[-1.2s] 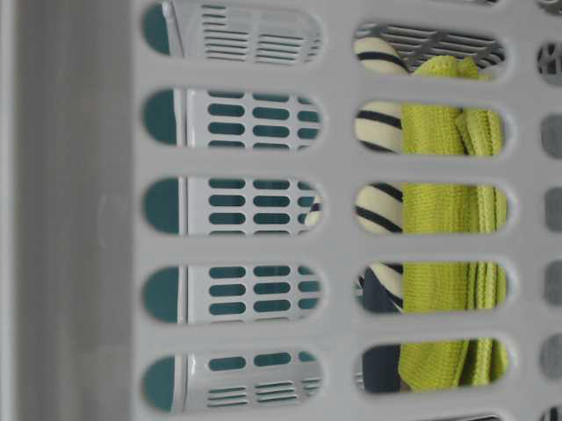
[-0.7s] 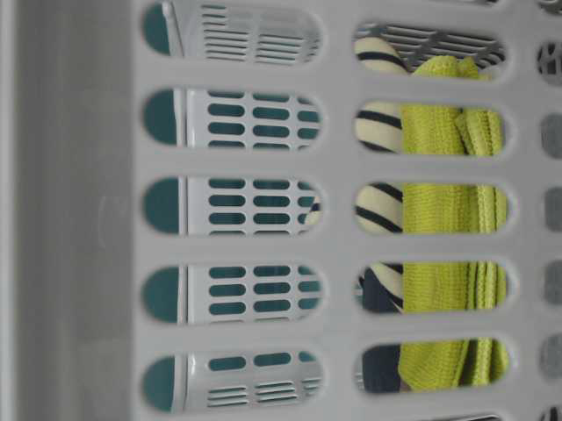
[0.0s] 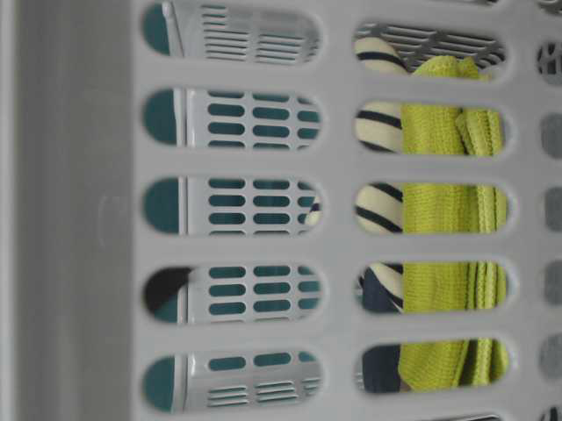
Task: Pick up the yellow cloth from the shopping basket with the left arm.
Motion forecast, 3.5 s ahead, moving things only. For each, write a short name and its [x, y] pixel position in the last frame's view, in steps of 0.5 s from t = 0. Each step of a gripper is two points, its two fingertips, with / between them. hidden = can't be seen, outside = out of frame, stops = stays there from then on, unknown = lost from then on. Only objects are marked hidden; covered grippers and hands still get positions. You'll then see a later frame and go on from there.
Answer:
yellow cloth: [453, 225] [453, 225] [451, 228] [154, 219] hidden hidden hidden [110, 395]
black robot gripper: [195, 250]/[198, 266] [447, 228]/[444, 252] [471, 228]/[467, 256] outside outside outside outside outside

